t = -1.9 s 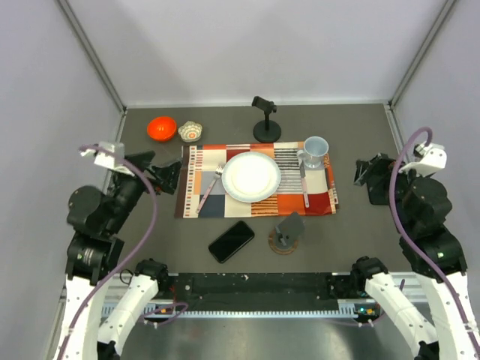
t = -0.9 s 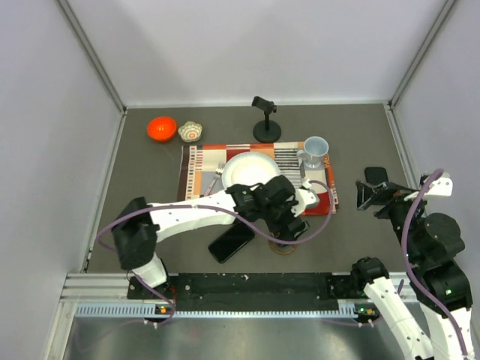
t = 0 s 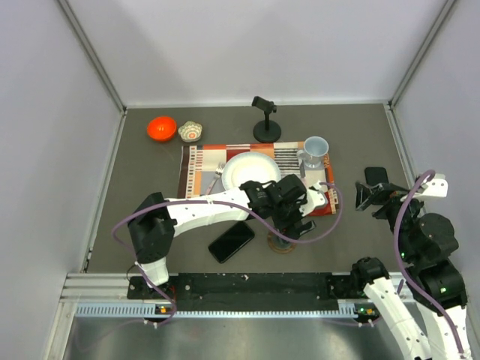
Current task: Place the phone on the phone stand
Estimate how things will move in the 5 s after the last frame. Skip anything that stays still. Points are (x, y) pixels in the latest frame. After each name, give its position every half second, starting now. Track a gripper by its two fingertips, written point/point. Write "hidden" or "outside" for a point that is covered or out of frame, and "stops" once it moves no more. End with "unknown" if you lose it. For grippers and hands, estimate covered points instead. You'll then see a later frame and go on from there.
grey phone stand with round wooden base: (286, 233) (286, 233) (285, 224) hidden (158, 157) stops
robot's left gripper: (287, 216)/(296, 239) (288, 219)/(296, 236) (282, 208)/(295, 224) (220, 175)/(241, 183) (151, 151)/(171, 148) (151, 147)/(169, 144) (150, 147)/(168, 145) (152, 147)/(169, 147) (139, 141)/(164, 137) (215, 185)/(235, 200) (227, 225)/(246, 241)
robot's right gripper: (359, 180)/(390, 183) (358, 180)/(389, 182) (360, 156)/(387, 166) (363, 117)/(386, 130) (361, 121)/(390, 131) (355, 130)/(387, 137) (351, 131)/(383, 137) (350, 131)/(382, 136) stops

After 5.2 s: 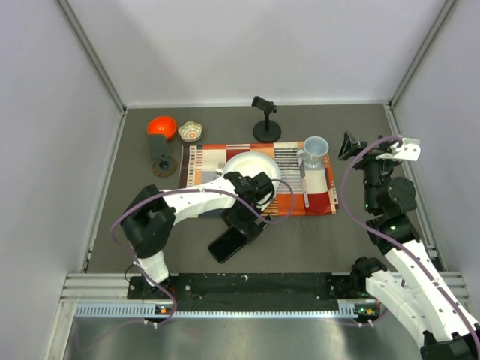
black smartphone: (231, 241) (231, 241) (231, 241) (231, 241) (231, 241) (231, 238) (232, 230) (216, 201) (169, 146) (154, 131) (154, 134)
robot's left gripper: (231, 227)/(249, 243) (228, 229)/(245, 246) (227, 230)/(243, 248) (227, 230)/(241, 247) (226, 229)/(240, 248) (226, 231)/(239, 246) (228, 223)/(242, 238) (218, 193)/(237, 204) (148, 145)/(171, 139) (135, 131)/(156, 126) (143, 132)/(163, 130)

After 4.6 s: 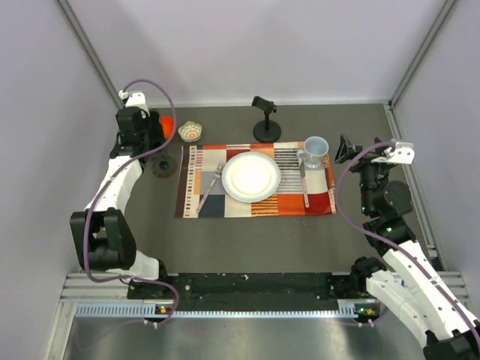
robot's left gripper: (136, 131)/(157, 129) (142, 132)/(162, 131) (144, 134)/(164, 133) (145, 136)/(164, 135) (146, 139)/(165, 138) (146, 139)/(165, 138) (142, 139)/(165, 137) (142, 127)/(168, 125) (184, 122)/(208, 124) (201, 135)/(224, 140) (209, 139)/(230, 144)
robot's right gripper: (344, 134)/(376, 137) (343, 134)/(375, 137) (342, 135)/(374, 138) (342, 135)/(374, 138) (342, 135)/(374, 138) (343, 135)/(375, 137) (342, 135)/(374, 137) (339, 135)/(370, 138) (297, 122)/(323, 120) (270, 107)/(285, 107) (265, 115)/(274, 114)

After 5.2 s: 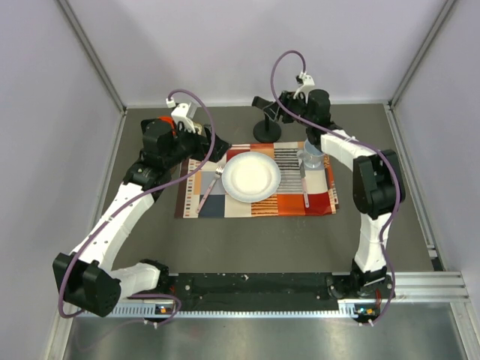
black phone stand with post and round base: (266, 121) (266, 121) (271, 118) (279, 125) (277, 201) (266, 232) stops
robot's left gripper: (209, 140)/(230, 144) (211, 141)/(231, 145) (213, 143)/(233, 146) (210, 141)/(231, 145) (212, 139)/(231, 144) (215, 141)/(234, 146) (218, 143)/(237, 148) (219, 143)/(238, 149) (217, 140)/(235, 148) (238, 153)/(253, 162) (249, 164)/(263, 175)
robot's right gripper: (264, 110)/(273, 109) (265, 110)/(267, 110) (272, 119)/(275, 118) (277, 130)/(280, 125) (279, 197)/(281, 195) (271, 216)/(272, 214) (272, 217)/(277, 212) (281, 198)/(299, 189) (328, 168)/(357, 161) (370, 170)/(397, 170) (372, 176)/(396, 175)

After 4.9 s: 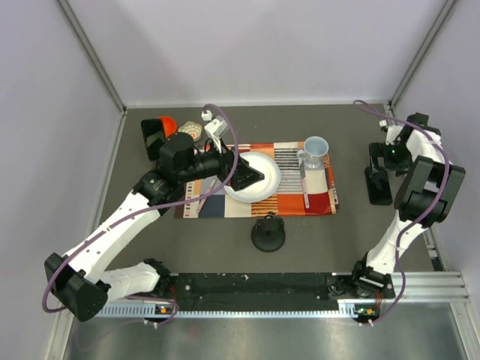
black smartphone: (378, 185) (378, 185) (378, 185) (378, 185) (378, 185) (382, 177) (364, 157) (305, 146) (278, 156) (276, 157) (267, 177)
robot's left gripper: (249, 163)/(263, 175) (250, 164)/(264, 175) (250, 164)/(264, 175) (250, 164)/(264, 175) (249, 163)/(264, 174) (249, 162)/(264, 174) (251, 162)/(266, 174) (266, 167)/(280, 183) (267, 163)/(279, 174) (271, 165)/(272, 166) (262, 184)/(262, 186)
robot's right gripper: (371, 176)/(395, 175) (370, 179)/(392, 179) (365, 182)/(388, 180) (366, 184)/(388, 181) (370, 184)/(384, 182) (374, 176)/(392, 176) (360, 149)/(380, 150) (300, 140)/(318, 137) (270, 151)/(288, 150) (268, 152)/(288, 151) (293, 156)/(317, 134)

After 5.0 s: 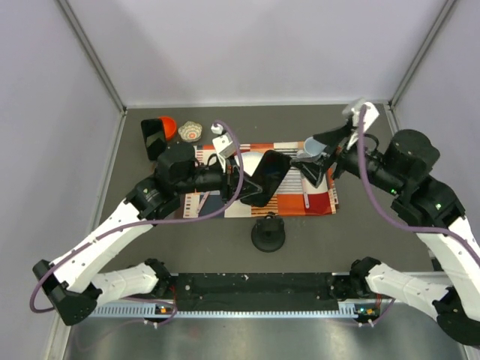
black smartphone: (266, 178) (264, 191) (264, 197) (268, 198) (283, 196) (311, 190) (309, 199) (300, 210) (291, 220) (288, 228) (301, 234)
robot's left gripper: (261, 186)/(262, 187) (259, 202)/(259, 204) (260, 205)/(260, 207) (261, 204)/(261, 206) (247, 179)/(256, 197) (247, 209)/(260, 220) (252, 217)/(264, 226) (256, 222)/(262, 227) (257, 222)/(261, 226) (260, 221)/(263, 226) (246, 214)/(253, 222)
robot's right gripper: (291, 159)/(312, 136) (271, 188)/(271, 177) (271, 193)/(269, 186) (269, 189)/(269, 187) (293, 182)/(294, 180) (331, 179)/(333, 177) (311, 194)/(312, 192) (300, 203)/(301, 201) (284, 222)/(284, 219) (279, 226)/(279, 223) (305, 229)/(305, 226)

